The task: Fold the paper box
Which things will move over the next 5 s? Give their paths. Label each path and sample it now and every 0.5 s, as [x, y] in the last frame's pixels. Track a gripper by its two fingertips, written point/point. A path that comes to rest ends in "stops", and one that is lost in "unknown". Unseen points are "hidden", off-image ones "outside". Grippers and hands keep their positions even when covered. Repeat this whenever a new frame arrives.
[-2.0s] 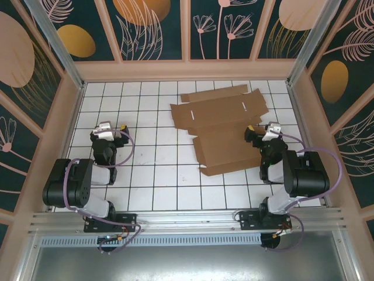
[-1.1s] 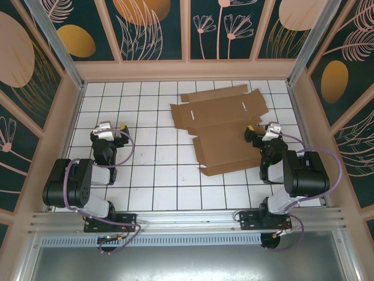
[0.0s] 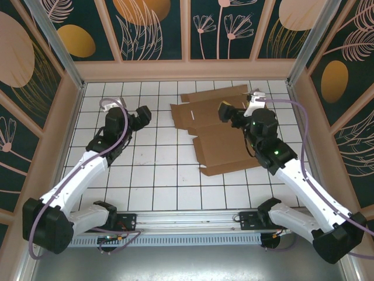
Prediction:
brown cardboard box blank: [223, 129] [223, 129] [217, 130] [207, 131] [207, 132] [207, 131] [213, 133] [195, 136] [192, 136] [180, 139] [177, 144]
robot's left gripper: [127, 118]/[145, 109] [143, 144]/[158, 136] [148, 140]/[160, 133] [154, 133]/[163, 128] [190, 145]/[190, 145] [188, 151]/[188, 151] [178, 141]/[178, 141] [162, 129]/[162, 129] [165, 129]/[165, 129] [164, 124]/[166, 124] [164, 137]/[166, 136]
robot's right gripper: [224, 103]/[246, 104] [215, 142]/[224, 142] [211, 153]/[211, 153] [178, 146]/[178, 146] [214, 129]/[218, 131] [220, 142]/[224, 143] [203, 156]/[210, 156] [179, 156]/[192, 153] [194, 141]/[208, 140] [174, 151]/[188, 147] [208, 125]/[221, 128]

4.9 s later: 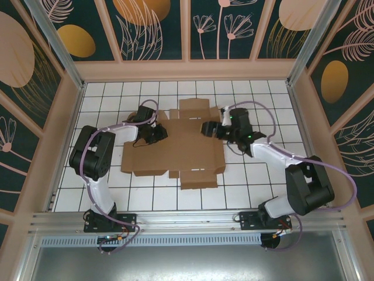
brown cardboard box blank: [176, 144] [177, 143] [178, 143] [179, 142] [186, 137] [189, 136] [187, 139] [187, 140] stops
robot's left gripper: [164, 137]/[166, 136] [166, 136]/[167, 135] [167, 136]/[168, 135] [167, 139]/[168, 139] [167, 140]/[169, 139] [164, 146]/[166, 145] [167, 151]/[168, 151] [168, 152]/[168, 152] [168, 152]/[168, 152] [167, 152]/[168, 152] [162, 151]/[165, 150]
robot's right gripper: [202, 128]/[214, 130] [212, 136]/[224, 140] [212, 141]/[216, 144] [211, 140]/[212, 140] [217, 126]/[217, 126] [215, 126]/[216, 125] [205, 127]/[206, 127] [189, 139]/[195, 136] [185, 142]/[190, 139] [190, 136]/[196, 133] [209, 126]/[214, 125]

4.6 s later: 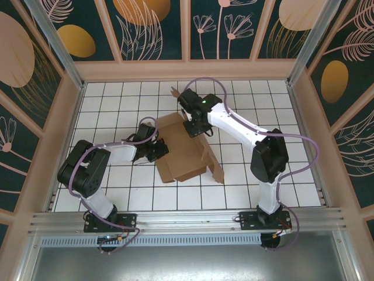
brown cardboard box blank: [186, 140] [184, 142] [183, 145] [182, 147] [182, 147] [181, 147] [181, 147] [181, 147] [182, 145] [180, 145] [180, 149]
robot's left gripper: [167, 152]/[167, 152] [160, 150]/[166, 147] [164, 147]/[170, 144] [163, 150]/[167, 147] [163, 150]/[167, 147] [164, 149]/[167, 147] [166, 149]/[170, 146] [166, 149]/[170, 147] [166, 150]/[169, 148] [166, 154]/[170, 152] [178, 157]/[183, 156]
robot's right gripper: [193, 133]/[199, 130] [209, 127]/[215, 126] [208, 139]/[213, 139] [220, 132]/[227, 133] [219, 142]/[225, 143] [214, 141]/[217, 141] [213, 141]/[221, 139] [218, 146]/[226, 147] [222, 141]/[229, 141] [210, 124]/[217, 124] [192, 112]/[201, 110]

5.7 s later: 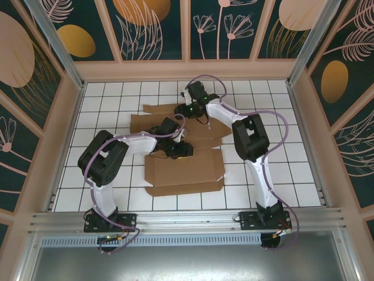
robot's left gripper: [186, 156]/[193, 154] [187, 123]/[192, 122] [185, 106]/[185, 106] [183, 111]/[183, 111] [182, 111]/[182, 111] [181, 110]/[183, 109] [177, 114]/[179, 112] [174, 130]/[175, 129] stops
robot's right gripper: [177, 115]/[188, 113] [202, 96]/[212, 97] [208, 104]/[217, 106] [207, 103]/[213, 105] [196, 106]/[203, 108] [199, 109]/[207, 110] [222, 115]/[231, 118] [217, 122]/[224, 125] [216, 123]/[221, 125] [209, 119]/[211, 119] [202, 120]/[204, 120]

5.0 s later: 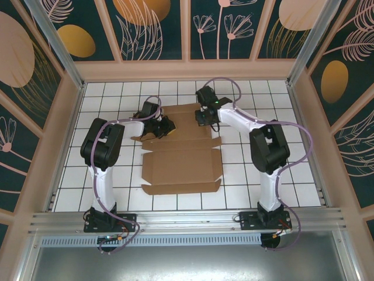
robot's left gripper: [174, 129]/[175, 128] [173, 130]/[174, 129] [173, 129]/[174, 129] [173, 129]/[174, 129] [173, 129]/[174, 128] [175, 127]/[178, 125] [173, 140]/[177, 138] [173, 140]/[177, 138] [173, 140]/[176, 138] [169, 130]/[173, 128] [144, 113]/[148, 109]
robot's right gripper: [202, 120]/[205, 120] [192, 123]/[197, 121] [200, 119]/[202, 118] [212, 119]/[214, 118] [218, 117]/[227, 114] [206, 125]/[217, 124] [210, 132]/[223, 133] [206, 139]/[218, 139] [201, 142]/[212, 142] [194, 125]/[207, 123] [176, 125]/[193, 120]

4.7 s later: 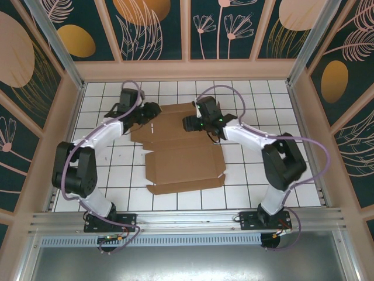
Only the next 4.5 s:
robot's left gripper: [155, 113]/[160, 110] [142, 111]/[148, 107] [140, 105]/[150, 98] [142, 108]/[152, 101] [148, 109]/[156, 103] [152, 108]/[159, 101] [155, 104]/[163, 98] [124, 113]/[135, 106] [136, 125]/[142, 121] [143, 127]/[145, 126]
robot's right gripper: [187, 123]/[201, 120] [176, 132]/[192, 125] [179, 133]/[194, 128] stops

